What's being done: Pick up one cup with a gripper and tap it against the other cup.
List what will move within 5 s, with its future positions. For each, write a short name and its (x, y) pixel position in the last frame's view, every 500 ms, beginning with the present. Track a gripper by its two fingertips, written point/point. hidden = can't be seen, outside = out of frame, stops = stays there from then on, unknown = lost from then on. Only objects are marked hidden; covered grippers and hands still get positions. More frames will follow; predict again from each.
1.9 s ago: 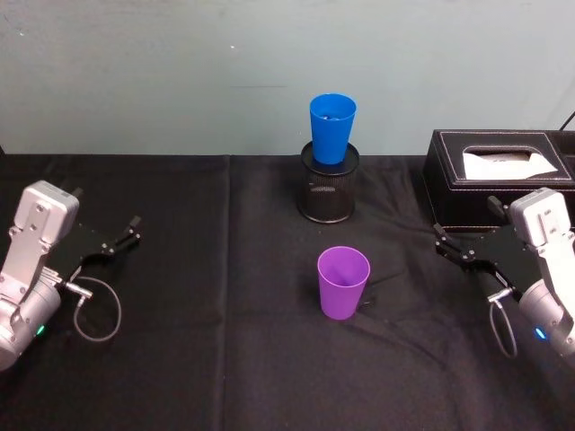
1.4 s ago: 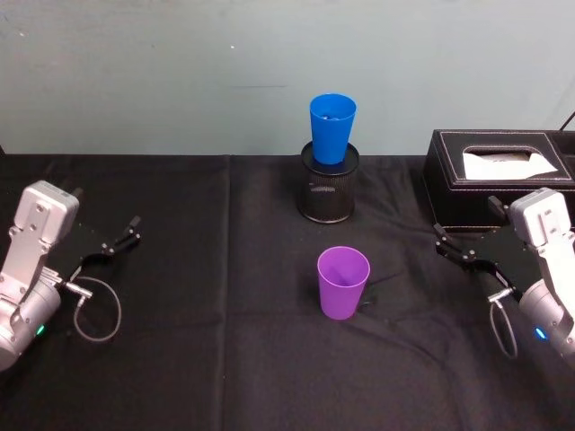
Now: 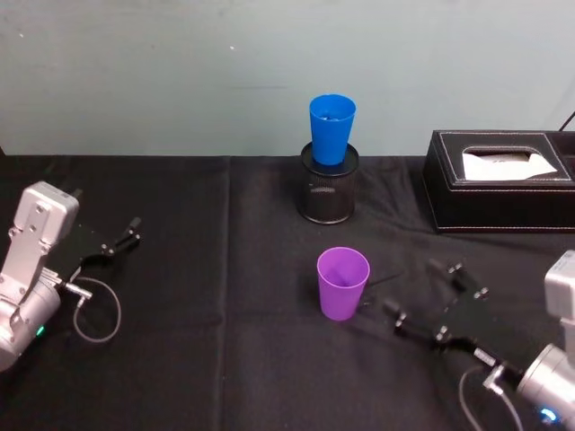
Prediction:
purple plastic cup: (342, 282) (342, 282) (341, 281) (341, 280) (341, 279) (345, 261) (349, 220) (350, 188) stops
robot's right gripper: (385, 305)/(427, 266) (344, 318)/(382, 278) (322, 297)/(359, 259) (315, 281)/(353, 245) (312, 279)/(349, 246) (316, 271)/(345, 245) (322, 210)/(353, 184) (321, 179)/(353, 154) stops

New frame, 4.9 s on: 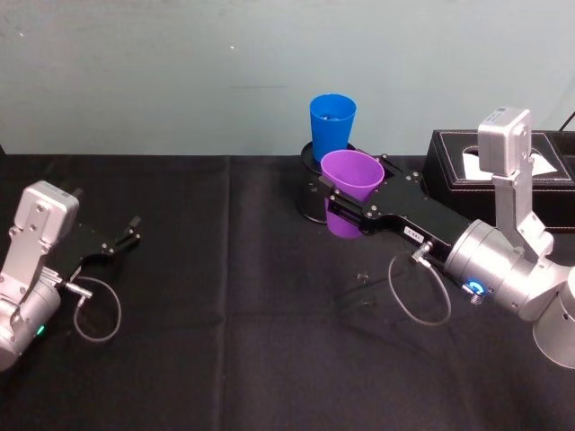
purple plastic cup: (350, 191) (350, 191) (350, 191) (350, 191) (350, 191) (350, 191) (350, 191) (350, 191) (350, 191) (346, 193) (339, 187)

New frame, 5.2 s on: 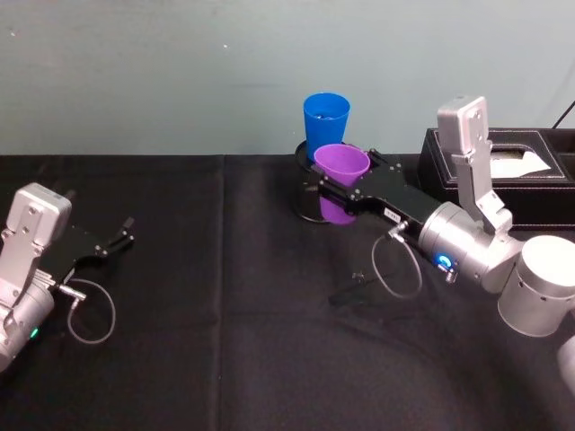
purple plastic cup: (341, 181) (339, 163) (340, 153) (341, 143) (342, 136) (339, 128) stops
robot's right gripper: (320, 169)/(352, 150) (319, 152)/(351, 134) (318, 146)/(349, 130) (317, 131)/(349, 115) (317, 122)/(349, 106) (314, 116)/(345, 100) stops

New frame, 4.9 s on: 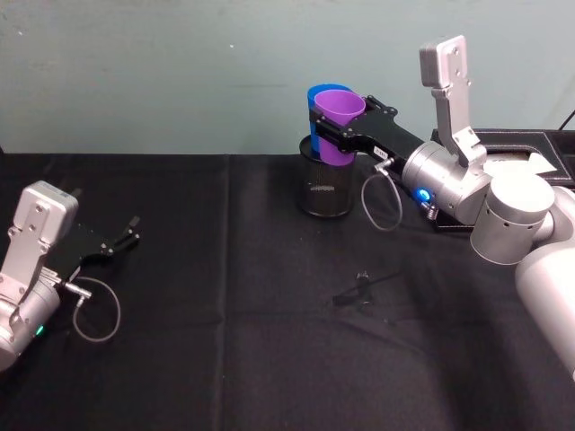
purple plastic cup: (339, 125) (339, 125) (339, 125) (339, 125) (339, 125) (339, 125) (339, 125) (339, 125) (336, 131) (337, 159) (341, 211)
robot's right gripper: (314, 113)/(345, 98) (314, 113)/(345, 98) (314, 113)/(345, 98) (314, 113)/(345, 98) (314, 113)/(345, 98) (314, 113)/(345, 98) (314, 113)/(345, 98) (314, 113)/(345, 98) (312, 117)/(343, 101) (309, 147)/(341, 131) (317, 203)/(347, 183)

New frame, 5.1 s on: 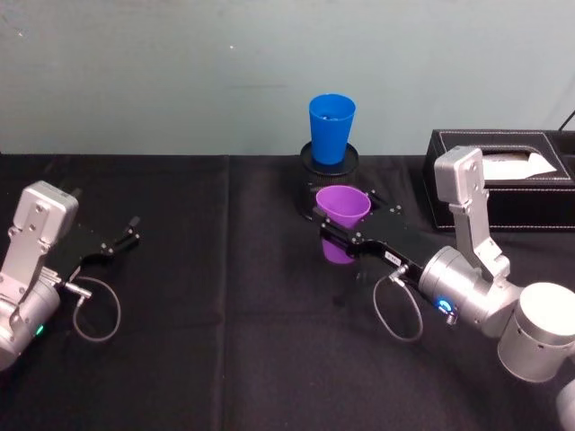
purple plastic cup: (342, 223) (342, 247) (338, 263) (339, 266) stops
robot's right gripper: (316, 213)/(347, 193) (317, 240)/(348, 217) (313, 257)/(343, 234) (315, 260)/(345, 238) (312, 263)/(348, 236) (308, 256)/(349, 224) (337, 199)/(385, 176) (391, 189)/(443, 177) (387, 188)/(439, 176) stops

